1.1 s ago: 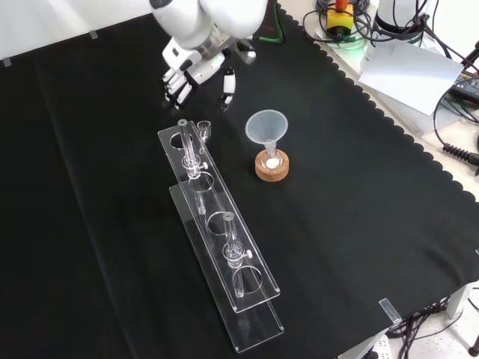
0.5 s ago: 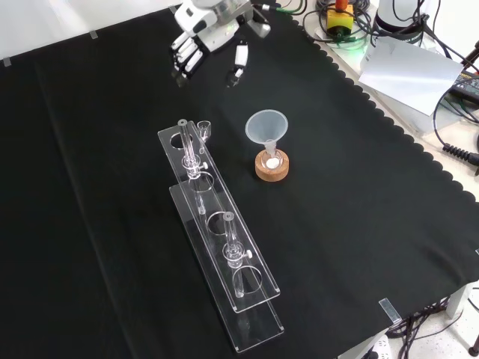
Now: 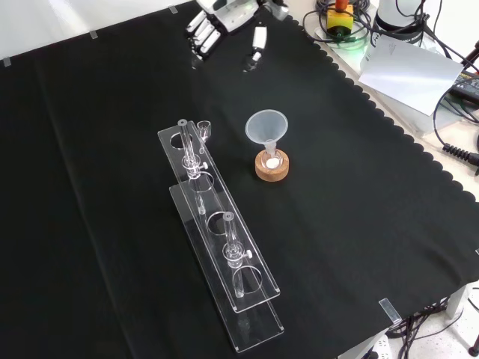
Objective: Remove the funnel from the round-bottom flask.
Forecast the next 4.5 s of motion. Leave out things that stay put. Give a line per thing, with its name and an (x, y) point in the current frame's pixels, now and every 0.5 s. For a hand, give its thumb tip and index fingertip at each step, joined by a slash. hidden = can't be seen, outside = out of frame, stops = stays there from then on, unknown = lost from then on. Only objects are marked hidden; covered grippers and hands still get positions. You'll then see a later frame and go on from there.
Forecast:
translucent plastic funnel: (267, 129) (267, 129) (267, 129) (267, 129) (267, 129) (267, 129) (267, 129) (271, 129) (273, 125) (274, 115)
white five-fingered robot hand: (247, 69)/(196, 66) (275, 76)/(224, 79) (290, 88)/(233, 97) (293, 103)/(234, 118) (301, 114)/(240, 134) (303, 119)/(243, 142) (306, 123)/(246, 146) (304, 126)/(248, 149) (301, 121)/(252, 141) (301, 112)/(254, 129)

